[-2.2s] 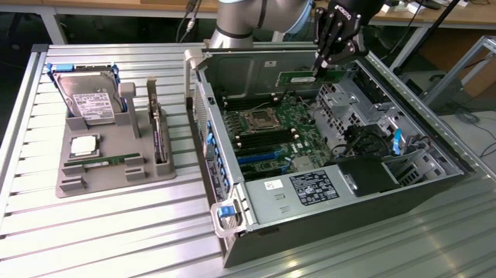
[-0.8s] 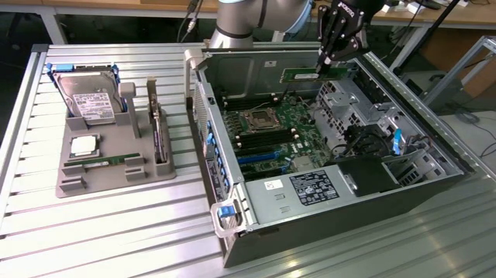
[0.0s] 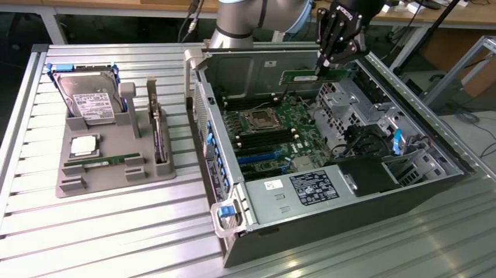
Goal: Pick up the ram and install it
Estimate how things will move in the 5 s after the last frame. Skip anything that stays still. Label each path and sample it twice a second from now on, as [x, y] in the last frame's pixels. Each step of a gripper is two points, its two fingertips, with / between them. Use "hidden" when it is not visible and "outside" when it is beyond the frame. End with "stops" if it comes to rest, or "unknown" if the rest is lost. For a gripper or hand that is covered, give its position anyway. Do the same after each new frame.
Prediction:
green RAM stick: [313, 76] [312, 78] [311, 79] [311, 80] [310, 82] [310, 83] [309, 84] [308, 86] [308, 87] stops
gripper: [318, 71]/[319, 72] [317, 73]/[318, 74] [317, 74]/[317, 75] [316, 76]/[316, 77] [315, 77]/[316, 78] [315, 78]/[316, 79] [314, 79]/[315, 80] [314, 80]/[314, 81] [313, 82]/[314, 82] stops

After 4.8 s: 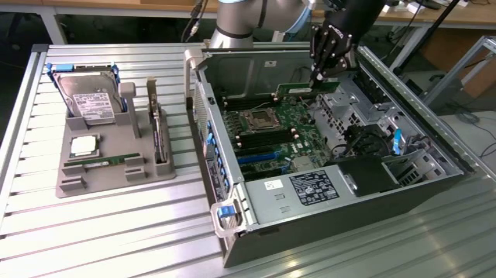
green RAM stick: [307, 90] [306, 91] [306, 92] [305, 93] [305, 94] [304, 95] [303, 96] [303, 97] [302, 98] stops
gripper: [312, 84]/[313, 84] [312, 85]/[312, 86] [311, 86]/[312, 87] [311, 87]/[311, 88] [310, 88]/[311, 89] [309, 90]/[310, 90] [309, 91]/[310, 92] [309, 92]/[309, 92] stops

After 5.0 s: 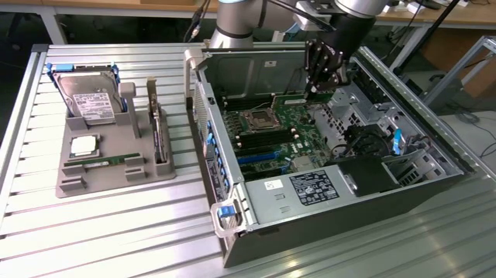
green RAM stick: [301, 100] [301, 101] [301, 102] [300, 103] [300, 104] [299, 106] [299, 107] stops
gripper: [307, 95]/[307, 96] [306, 96]/[307, 97] [306, 97]/[307, 98] [305, 98]/[306, 99] [305, 99]/[305, 100] [304, 100]/[305, 101] [304, 101]/[305, 102] stops

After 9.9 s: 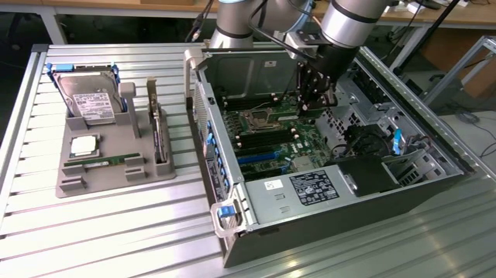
green RAM stick: [294, 117] [293, 118] [293, 119] [292, 120] [292, 120] [292, 121] [291, 122] [290, 123] [289, 124] [287, 125] [284, 127]
gripper: [299, 112]/[300, 113] [299, 113]/[299, 114] [298, 114]/[299, 115] [298, 115]/[298, 116] [297, 115]/[298, 116] [297, 116]/[298, 117] [297, 117]/[297, 118] [296, 118]/[297, 119] [296, 119]/[296, 120] [293, 120]/[293, 121] [286, 121]/[287, 122]

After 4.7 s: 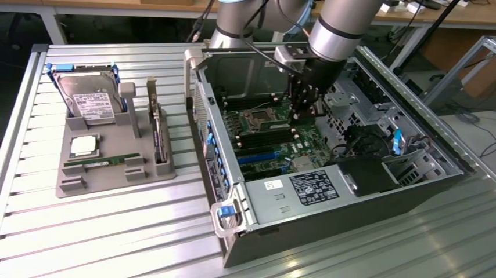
green RAM stick: [287, 126] [283, 127] [279, 129] [277, 131] [275, 132] [273, 134] [272, 135] [271, 137] stops
gripper: [290, 120]/[290, 121] [284, 121]/[284, 122] [280, 123]/[281, 124] [282, 125]/[282, 126] [281, 127]/[281, 127] [278, 128]/[279, 129] [277, 129]/[278, 130] [276, 130]/[276, 131] stops

